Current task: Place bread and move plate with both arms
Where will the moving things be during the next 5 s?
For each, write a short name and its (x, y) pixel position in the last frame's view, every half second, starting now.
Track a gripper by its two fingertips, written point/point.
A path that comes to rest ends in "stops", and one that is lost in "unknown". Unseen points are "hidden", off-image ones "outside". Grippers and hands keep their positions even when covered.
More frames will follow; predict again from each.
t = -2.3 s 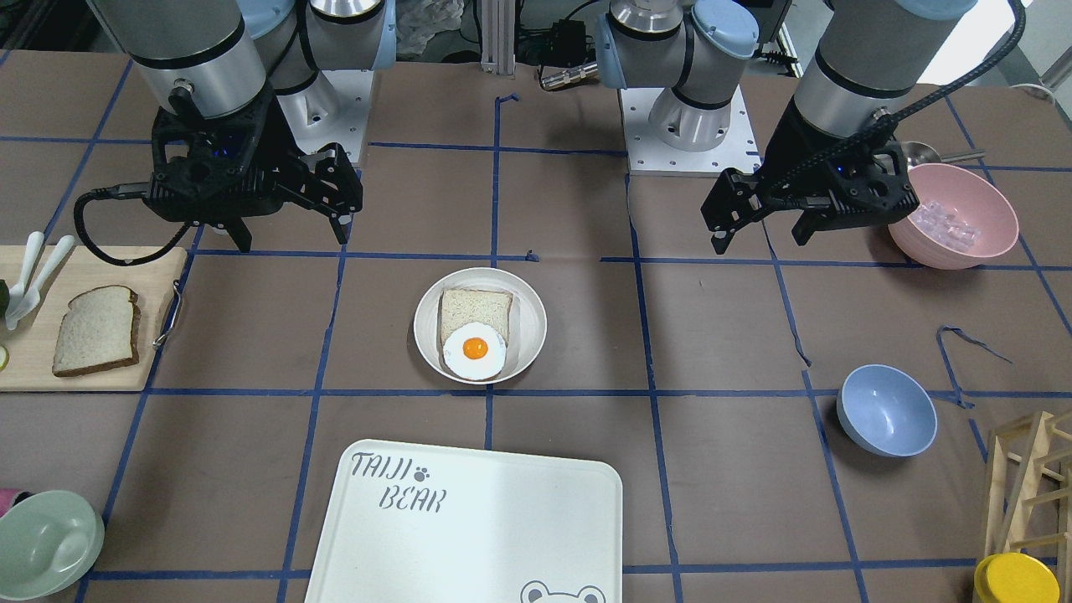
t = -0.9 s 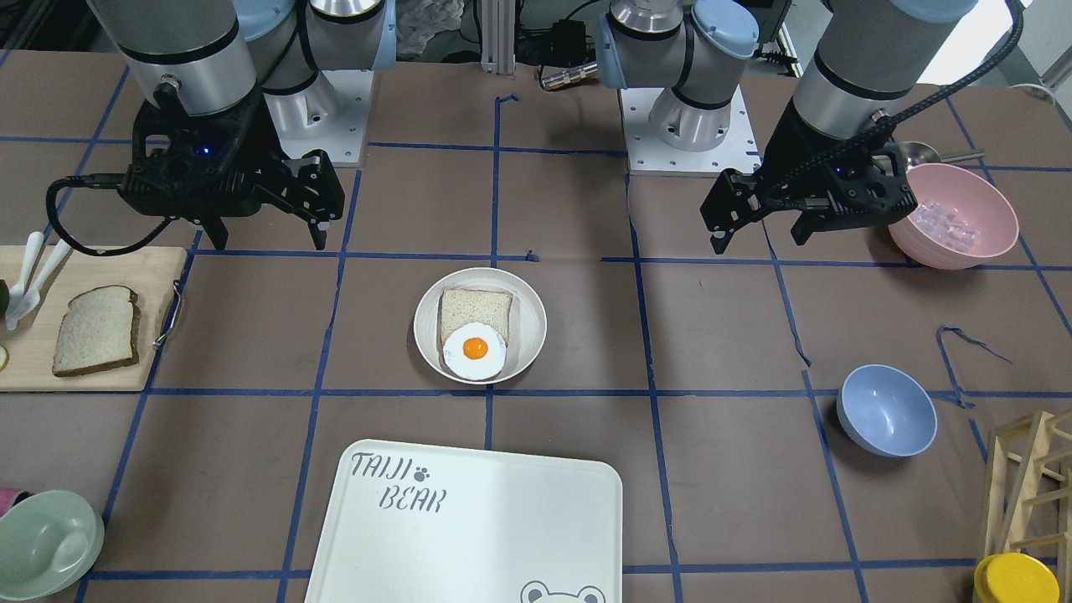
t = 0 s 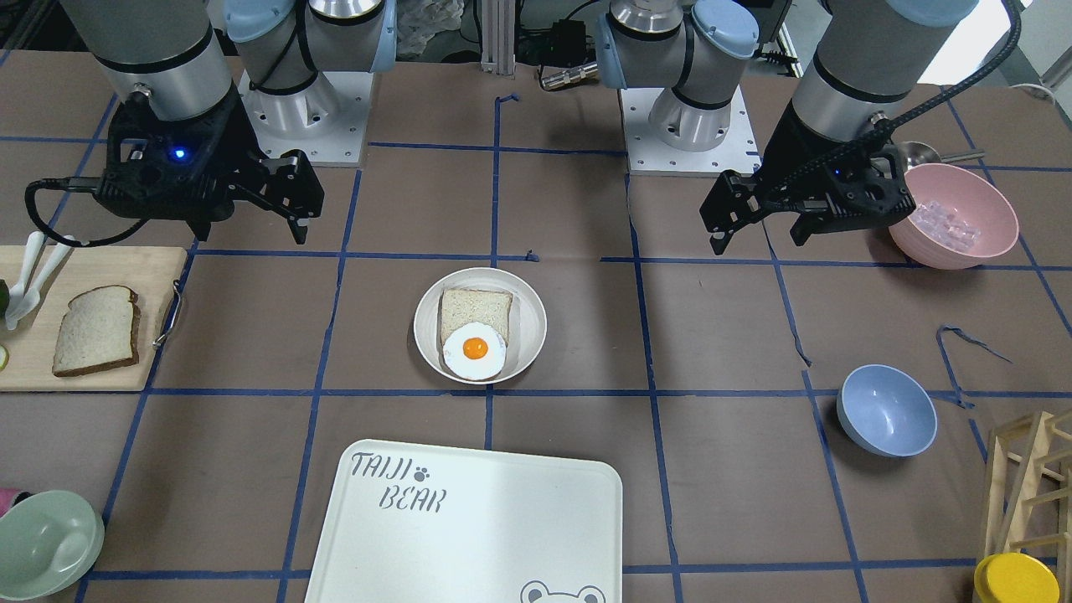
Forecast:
bread slice with dark crust: (97, 330) (97, 330) (97, 330) (97, 330) (97, 330) (97, 330) (97, 330) (95, 330) (94, 330) (116, 342) (141, 355)
robot's right gripper: (299, 237)/(210, 233) (241, 243)/(151, 236) (187, 280)/(109, 272) (177, 303)/(116, 300) (161, 305)/(119, 307) (142, 307)/(106, 313) (146, 301)/(114, 307) (141, 301)/(121, 305) (130, 303)/(126, 304) (112, 303)/(108, 304) (87, 314)/(83, 314)

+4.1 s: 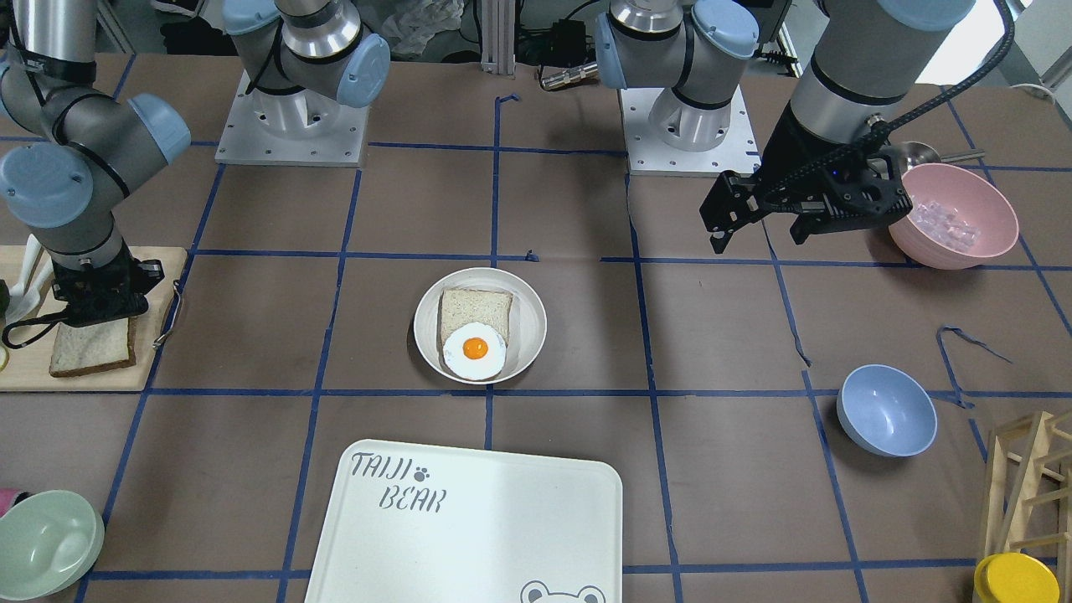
bread slice with dark crust: (94, 330) (119, 343) (145, 357) (187, 367) (351, 352) (401, 340) (450, 328) (470, 323) stops
robot's right gripper: (129, 303)/(125, 304) (107, 303)/(103, 304) (92, 317)/(89, 317) (231, 325)/(228, 325) (405, 312)/(402, 312) (486, 302)/(483, 302) (497, 295)/(495, 295) (496, 293)/(493, 293) (513, 297)/(483, 294) (499, 303)/(437, 298) (372, 269)/(291, 272)

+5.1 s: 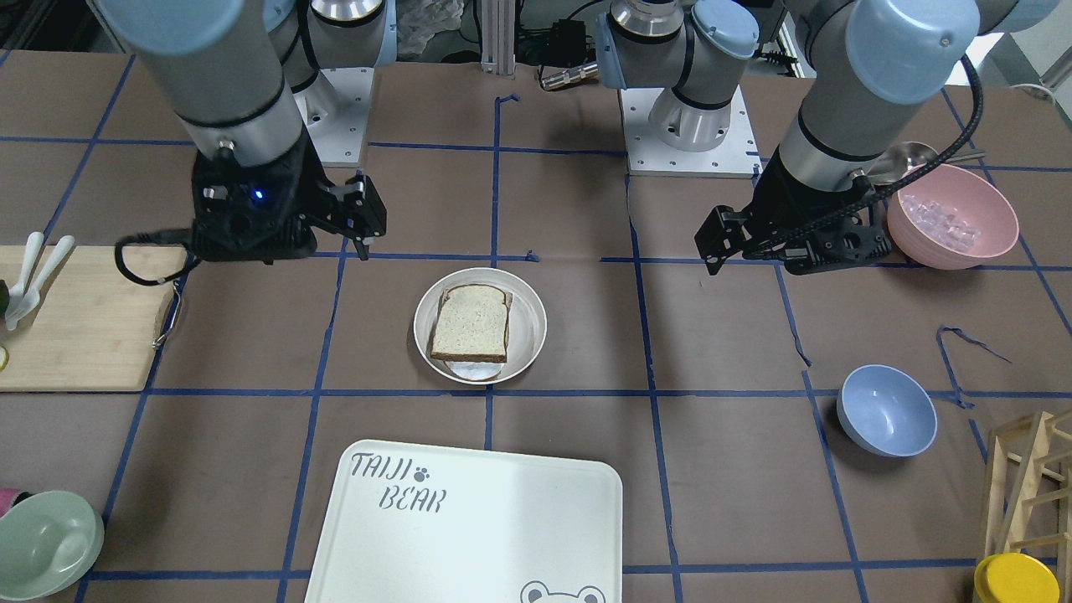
bread slice with dark crust: (471, 323) (471, 323) (471, 323) (471, 323) (471, 323) (471, 323) (471, 336) (472, 353) (469, 384) (463, 431) (456, 481)
round white plate: (481, 325) (481, 325) (481, 325) (481, 325) (481, 325) (481, 325) (481, 336) (481, 351) (479, 380) (474, 427) (469, 476)
pale square bread slice: (474, 320) (474, 320) (474, 320) (474, 320) (474, 320) (474, 320) (475, 332) (477, 347) (475, 376) (471, 422) (465, 471)
fried egg: (474, 350) (474, 350) (474, 350) (474, 350) (474, 350) (474, 350) (476, 364) (479, 381) (479, 413) (477, 464) (473, 516)
robot's left gripper: (779, 259)/(710, 268) (695, 277)/(629, 276) (649, 305)/(587, 304) (602, 326)/(543, 323) (581, 341)/(525, 337) (562, 346)/(530, 342) (547, 347)/(543, 347) (547, 353)/(544, 353) (552, 362)/(549, 362) (560, 399)/(557, 399) (553, 477)/(550, 477)
robot's right gripper: (361, 257)/(276, 260) (316, 247)/(222, 250) (309, 253)/(214, 260) (279, 259)/(184, 268) (283, 249)/(189, 259) stops

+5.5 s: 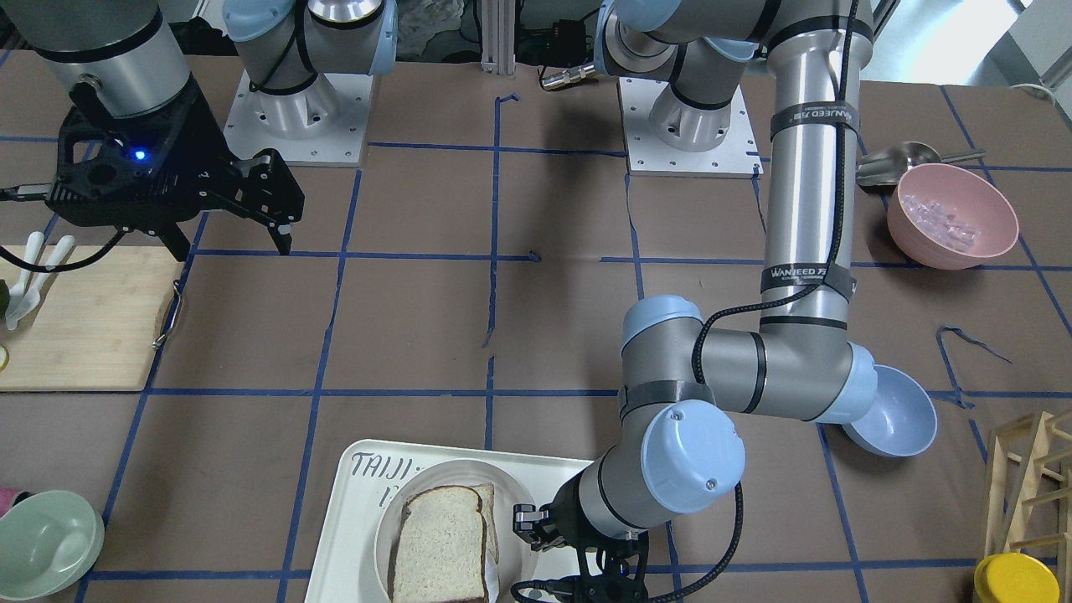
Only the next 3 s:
robot's left gripper: (539, 544)/(536, 544) (552, 553)/(524, 550) (603, 532)/(534, 527) (677, 458)/(602, 457) (749, 351)/(672, 351) (751, 271)/(676, 268) (772, 221)/(696, 221)

